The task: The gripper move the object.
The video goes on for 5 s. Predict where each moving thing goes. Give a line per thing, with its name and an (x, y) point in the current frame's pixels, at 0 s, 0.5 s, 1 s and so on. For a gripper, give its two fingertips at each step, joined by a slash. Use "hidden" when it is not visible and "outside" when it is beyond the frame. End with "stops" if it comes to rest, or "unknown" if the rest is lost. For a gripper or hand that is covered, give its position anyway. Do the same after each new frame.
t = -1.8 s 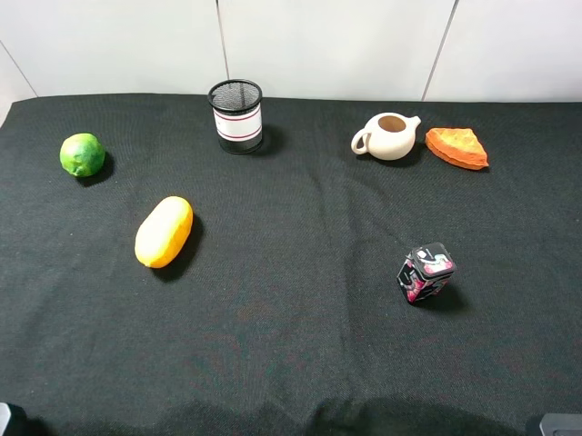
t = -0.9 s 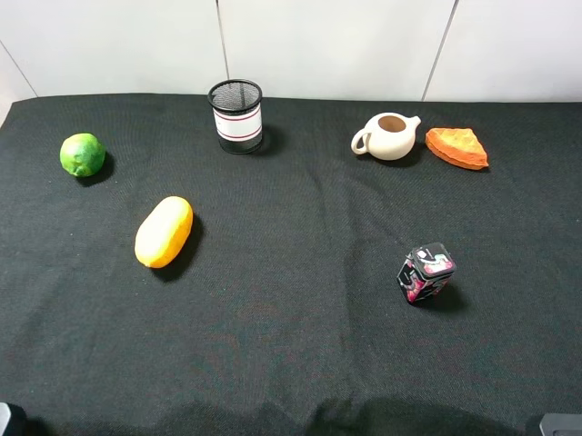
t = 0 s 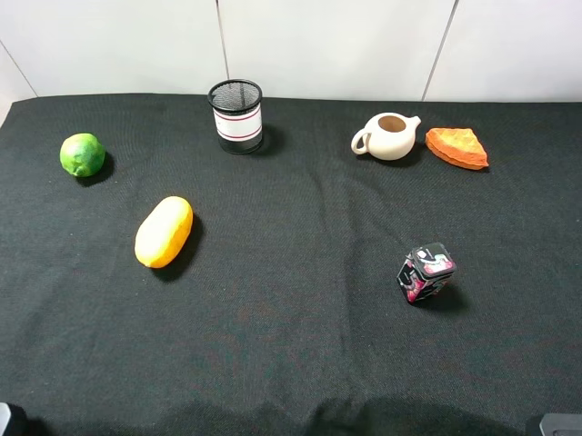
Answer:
black robot gripper: outside outside outside outside (0, 59)/(47, 78) (7, 62)/(82, 81) (38, 81)/(112, 97) (33, 100)/(106, 113) (10, 115)/(85, 124) (14, 130)/(85, 137) (18, 144)/(86, 149)

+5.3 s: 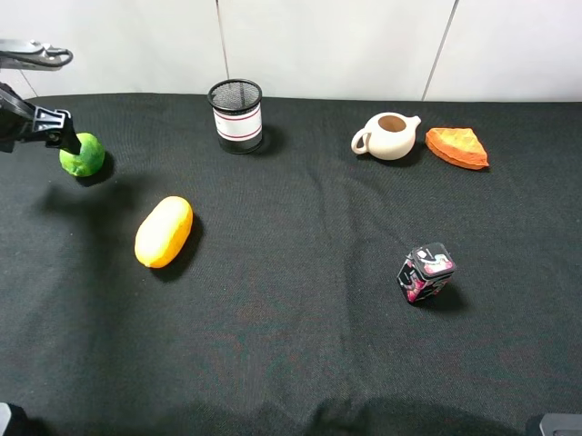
green lime: (83, 154) (82, 154) (77, 151) (70, 149) (66, 149) (65, 151) (63, 151) (58, 142) (69, 135) (94, 131) (126, 133)
black robot gripper: (10, 151)/(77, 154) (24, 157)/(89, 159) (33, 159)/(95, 160) (40, 156)/(94, 157) (47, 155)/(91, 155) (50, 158)/(89, 156) (48, 159)/(87, 156) (42, 152)/(82, 145) (53, 145)/(93, 139) (77, 139)/(119, 137) (108, 138)/(152, 141)

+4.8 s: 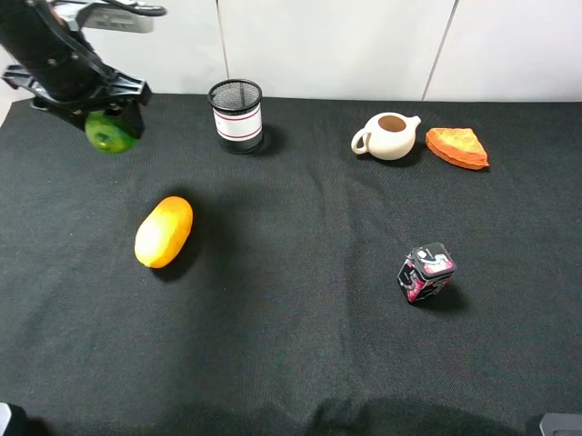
green lime: (113, 129) (153, 143) (193, 159) (237, 180) (279, 200) (321, 224) (347, 240) (354, 246) (353, 250) (352, 256) (352, 264)
black robot gripper: (96, 134)/(138, 136) (136, 145)/(180, 152) (177, 158)/(219, 170) (223, 177)/(263, 194) (267, 196)/(306, 217) (310, 219)/(348, 241) (335, 233)/(373, 257) (342, 239)/(379, 262) (337, 242)/(379, 267) (338, 247)/(375, 270) (341, 253)/(371, 272)

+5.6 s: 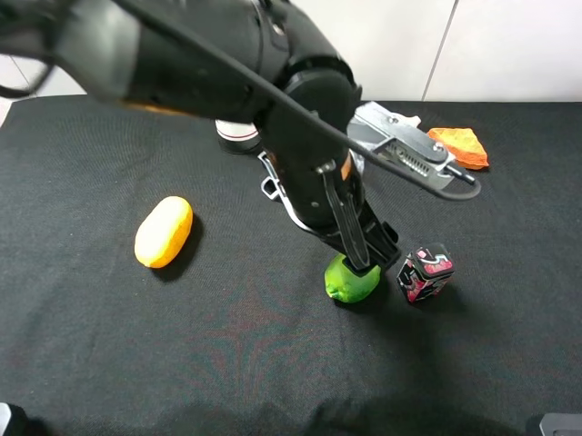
black robot gripper: (346, 261)/(366, 274) (318, 245)/(331, 254) (268, 216)/(277, 220) (194, 196)/(204, 196) (116, 179)/(126, 175) (38, 163)/(48, 153) outside outside outside outside outside

